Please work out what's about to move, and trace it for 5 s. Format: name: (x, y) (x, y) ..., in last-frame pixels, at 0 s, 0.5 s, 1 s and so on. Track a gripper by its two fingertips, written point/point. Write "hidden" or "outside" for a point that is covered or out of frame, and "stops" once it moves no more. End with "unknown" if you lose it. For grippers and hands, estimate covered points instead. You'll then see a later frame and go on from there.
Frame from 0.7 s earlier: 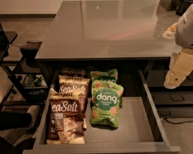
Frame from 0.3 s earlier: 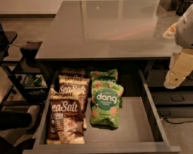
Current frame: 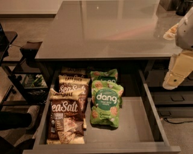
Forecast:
green rice chip bag: (106, 103) (106, 103) (106, 103) (106, 103) (106, 103) (106, 103) (106, 103) (106, 103) (104, 105) (99, 110) (96, 114)
robot gripper: (166, 87)/(165, 36) (152, 104)/(157, 60) (143, 112)/(152, 71) (135, 115)/(147, 78) (121, 120)/(136, 88) (116, 120)/(134, 93) (112, 121)/(131, 98) (109, 122)/(126, 101) (104, 121)/(118, 104) (100, 118)/(109, 106) (98, 115)/(104, 108)

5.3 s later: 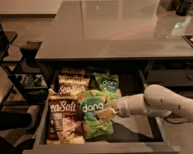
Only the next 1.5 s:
green rice chip bag: (95, 114) (98, 110) (100, 106) (102, 104)
robot gripper: (97, 114)/(103, 108) (100, 110)/(105, 104) (103, 106)/(106, 101) (105, 103)/(108, 99)

